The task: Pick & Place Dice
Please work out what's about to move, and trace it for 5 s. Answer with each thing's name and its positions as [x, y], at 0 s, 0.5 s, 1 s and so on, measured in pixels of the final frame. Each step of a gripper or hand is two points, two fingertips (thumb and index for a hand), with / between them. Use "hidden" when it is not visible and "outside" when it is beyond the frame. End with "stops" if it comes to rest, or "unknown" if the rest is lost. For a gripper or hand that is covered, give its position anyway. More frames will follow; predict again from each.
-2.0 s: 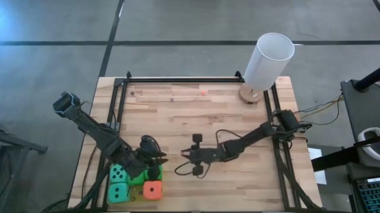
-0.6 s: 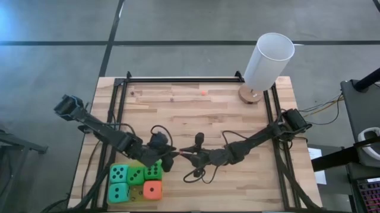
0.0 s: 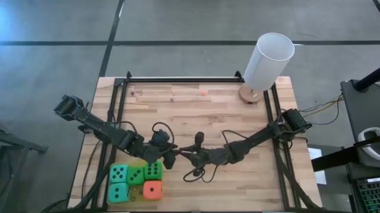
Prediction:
tiny red die: [180, 151] [180, 151] [180, 151] [180, 151] [180, 152] hidden hidden hidden hidden [134, 191] [134, 191]
robot's left gripper: [178, 146]/[181, 151] [179, 147]/[182, 151] [182, 149]/[184, 152] [182, 149]/[183, 151] [181, 150]/[182, 152] [175, 163]/[176, 165] [149, 185]/[149, 187] [142, 185]/[143, 188] [141, 185]/[142, 188] [149, 163]/[150, 167] [154, 129]/[156, 132]
robot's right gripper: [180, 153]/[180, 150] [180, 153]/[180, 151] [180, 153]/[180, 151] [180, 154]/[180, 149] [181, 160]/[181, 153] [188, 166]/[188, 158] [193, 163]/[194, 156] [193, 163]/[194, 156] [193, 162]/[193, 155] [194, 149]/[195, 143] [203, 125]/[204, 121]

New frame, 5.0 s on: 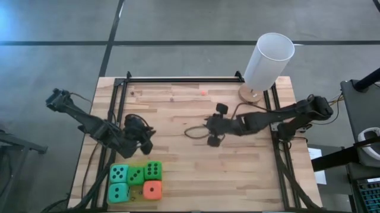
robot's left gripper: [154, 129]/[156, 132] [151, 112]/[155, 114] [135, 92]/[139, 92] [133, 90]/[137, 91] [135, 91]/[138, 91] [137, 92]/[140, 93] [133, 92]/[136, 92] [133, 91]/[136, 92] [133, 91]/[136, 92] [132, 93]/[135, 92] [130, 95]/[133, 93]
robot's right gripper: [203, 125]/[204, 121] [208, 119]/[209, 116] [209, 113]/[210, 110] [208, 102]/[209, 100] [206, 101]/[207, 98] stops

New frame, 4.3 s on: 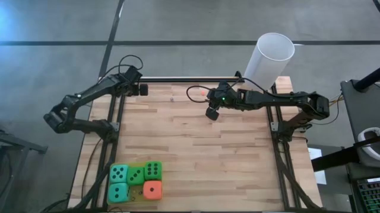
robot's left gripper: [132, 92]/[136, 92] [130, 94]/[133, 93] [130, 97]/[133, 95] [129, 93]/[135, 90] [129, 94]/[135, 90] [131, 95]/[138, 92] [130, 93]/[136, 89] [130, 92]/[135, 89] [133, 93]/[138, 90] [130, 101]/[136, 97] [129, 99]/[135, 92]

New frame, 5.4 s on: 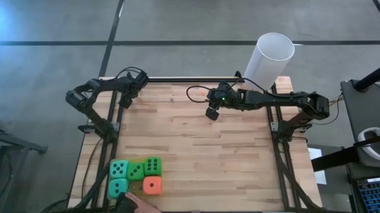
human hand: [134, 211]/[126, 194] [134, 210]/[129, 196] [135, 209]/[131, 198] [134, 209]/[132, 199] [135, 210]/[132, 201] [135, 211]/[133, 203] [135, 211]/[134, 203] [136, 212]/[134, 204] [137, 212]/[135, 206] outside outside

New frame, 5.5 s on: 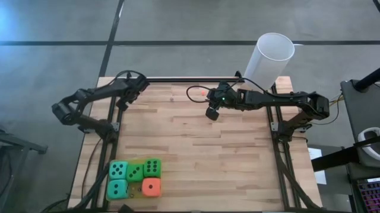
robot's left gripper: [132, 97]/[133, 96] [134, 100]/[135, 99] [138, 105]/[140, 104] [139, 105]/[141, 105] [141, 104]/[143, 104] [141, 104]/[143, 104] [142, 104]/[143, 104] [143, 106]/[144, 106] stops
robot's right gripper: [206, 100]/[207, 98] [206, 100]/[207, 98] [206, 100]/[207, 98] [206, 100]/[207, 98] [206, 100]/[207, 98] [206, 100]/[207, 98] [206, 100]/[207, 98] [206, 100]/[207, 98] [206, 100]/[207, 98] [205, 119]/[205, 116] [205, 123]/[204, 120]

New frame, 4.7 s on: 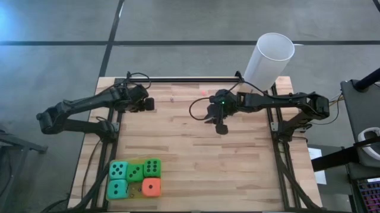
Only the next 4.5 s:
robot's left gripper: [142, 108]/[144, 108] [142, 108]/[144, 108] [142, 112]/[144, 112] [143, 112]/[144, 112] [143, 117]/[144, 117] [142, 133]/[143, 133] [137, 149]/[139, 150] [134, 165]/[136, 165] [132, 173]/[134, 173] [133, 176]/[134, 176]

